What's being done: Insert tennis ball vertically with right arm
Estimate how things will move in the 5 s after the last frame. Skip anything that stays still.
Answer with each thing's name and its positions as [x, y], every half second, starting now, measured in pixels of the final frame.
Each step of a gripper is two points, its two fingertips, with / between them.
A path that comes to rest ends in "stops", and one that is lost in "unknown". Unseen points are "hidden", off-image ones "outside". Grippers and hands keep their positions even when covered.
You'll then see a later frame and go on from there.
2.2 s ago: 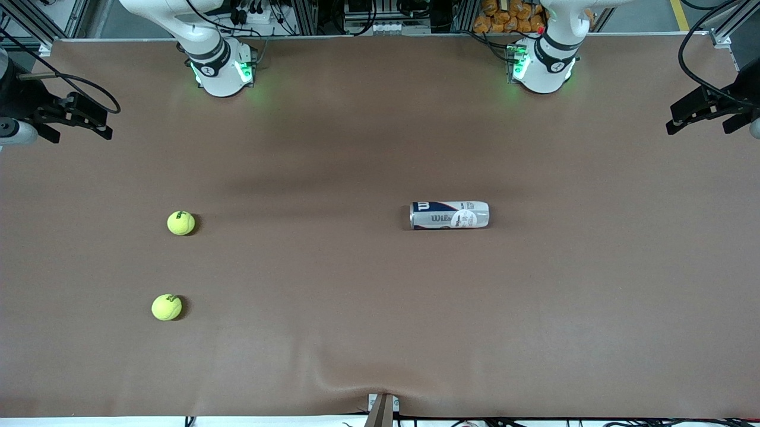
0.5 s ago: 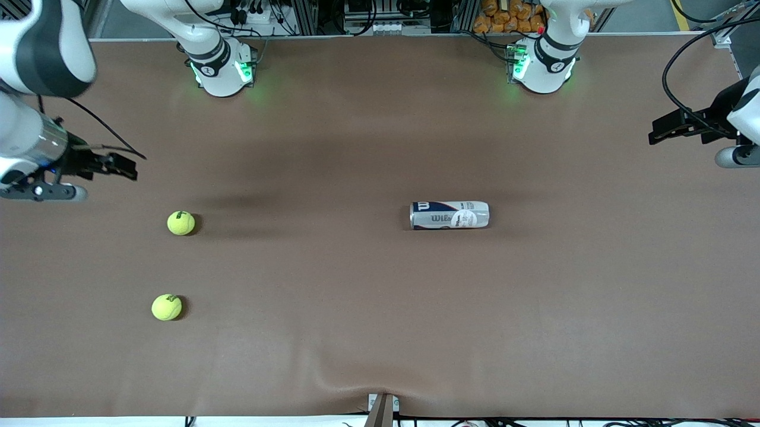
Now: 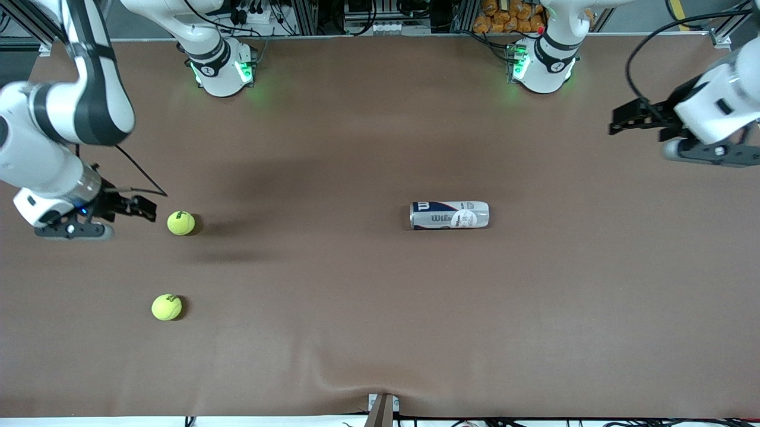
white and blue tennis ball can: [449, 215] [449, 215] [449, 215] [449, 215] [449, 215] [449, 215] [449, 215] [449, 215] [449, 216] [450, 230] [427, 229]
robot's left gripper: [608, 131]/[653, 137] [560, 157]/[593, 181] [511, 173]/[527, 209] [486, 193]/[492, 228] [462, 193]/[464, 226] [459, 196]/[460, 227] [455, 199]/[457, 230] [453, 200]/[454, 230] [452, 205]/[452, 225] [452, 218]/[454, 240] [428, 218]/[430, 241]
robot's right gripper: [116, 220]/[153, 220] [123, 248]/[160, 248] [120, 257]/[156, 257] [118, 272]/[153, 273] [122, 284]/[157, 285] [129, 288]/[164, 289] [141, 295]/[174, 296] [148, 301]/[181, 301] [156, 306]/[188, 305] [164, 308]/[185, 308] [164, 311]/[185, 311]

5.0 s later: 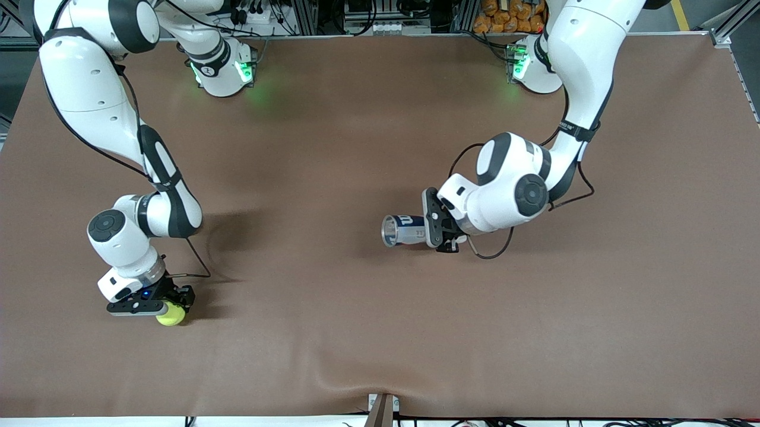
yellow tennis ball: [171, 312] [174, 304] [181, 281] [225, 256] [265, 231] [291, 207] [313, 187] [318, 186] [321, 186] [324, 189] [326, 193]
white and blue tennis ball can: [425, 229] [405, 231] [387, 234] [358, 219] [334, 205] [329, 199] [329, 198] stops
robot's left gripper: [426, 217]/[429, 241] [405, 220]/[406, 244] [388, 230]/[390, 251] [353, 219]/[356, 237] [325, 198]/[330, 215] [324, 195]/[328, 212] [324, 193]/[328, 211] [323, 192]/[328, 211] stops
robot's right gripper: [164, 312]/[185, 311] [165, 302]/[187, 300] [174, 276]/[197, 275] [239, 252]/[262, 257] [254, 219]/[278, 226] [288, 192]/[311, 202] [308, 171]/[330, 183] [314, 166]/[336, 177] [315, 169]/[337, 181] [309, 166]/[342, 184] [265, 168]/[299, 188]

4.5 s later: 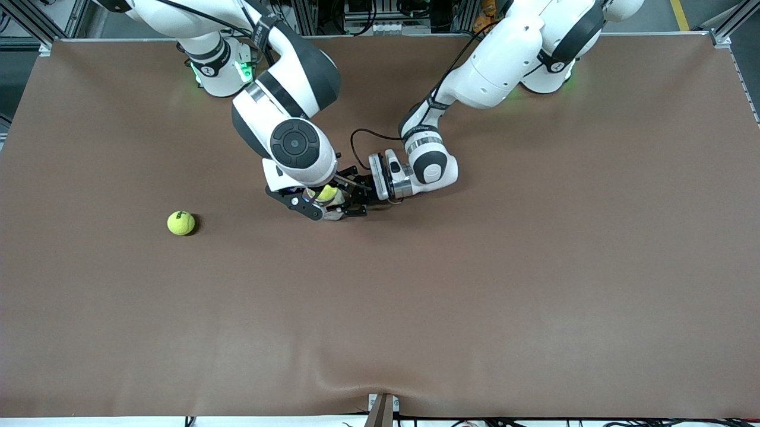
yellow tennis ball: [180, 223] [180, 223] [180, 223] [180, 223] [180, 223] [180, 223] [181, 223] [182, 223] [184, 221] [188, 212] [200, 198]
robot's right gripper: [309, 166]/[342, 184] [269, 168]/[303, 188] [164, 188]/[202, 200] [155, 207]/[188, 216] [169, 213]/[199, 219] [158, 215]/[189, 221] [159, 216]/[189, 223] [165, 218]/[195, 224] [172, 219]/[192, 223] [178, 208]/[199, 212] [186, 194]/[207, 198]

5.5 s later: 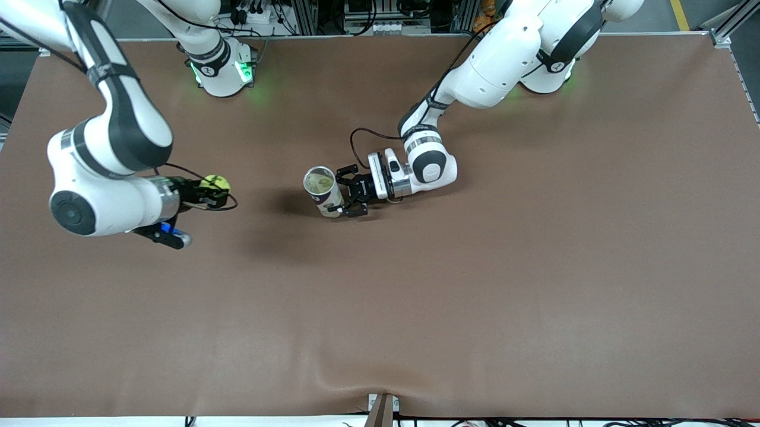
yellow tennis ball: [215, 189] [240, 182] [265, 175] [291, 168] [312, 167] [318, 170] [323, 183] [325, 190] stops
robot's left gripper: [322, 186]/[327, 209] [322, 186]/[327, 209] [322, 186]/[327, 209] [322, 186]/[327, 209] [322, 186]/[327, 209] [322, 186]/[327, 209] [322, 186]/[327, 209] [323, 186]/[328, 210] [327, 182]/[333, 211] [335, 184]/[341, 212] [356, 187]/[362, 217]
robot's right gripper: [205, 183]/[228, 191] [226, 173]/[248, 184] [243, 167]/[265, 181] [281, 161]/[301, 177] [310, 157]/[328, 174] [309, 161]/[328, 179] [296, 162]/[322, 188] [270, 150]/[299, 178] [189, 128]/[228, 150] [65, 117]/[110, 125] [38, 117]/[84, 125]

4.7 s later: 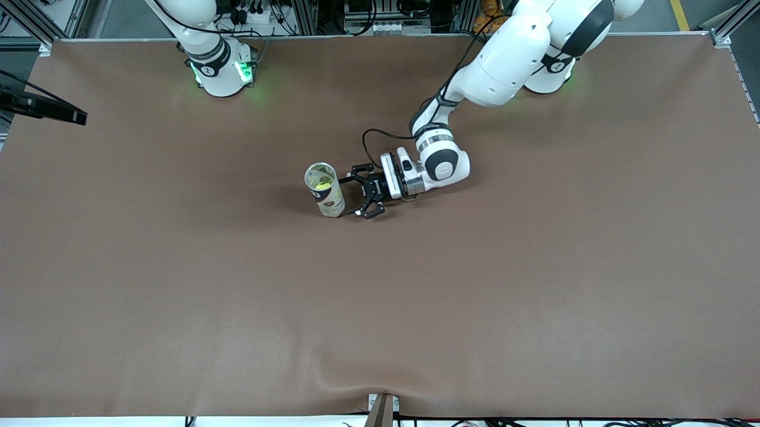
robot's left gripper: [339, 183]/[346, 212] [369, 189]/[374, 219] [422, 192]/[420, 224] [485, 188]/[480, 221] [522, 193]/[518, 229] [569, 187]/[572, 223] [602, 143]/[634, 166] [647, 107]/[698, 112] [690, 80]/[744, 80] [684, 98]/[736, 97] [683, 117]/[735, 116]
robot's right gripper: [41, 111]/[87, 119] [36, 121]/[83, 127] [65, 106]/[112, 113] [69, 107]/[117, 112] [71, 108]/[120, 110] [69, 110]/[122, 106] [45, 118]/[95, 111] [39, 129]/[88, 123] [16, 132]/[67, 128] [28, 138]/[77, 133] [19, 145]/[70, 139]

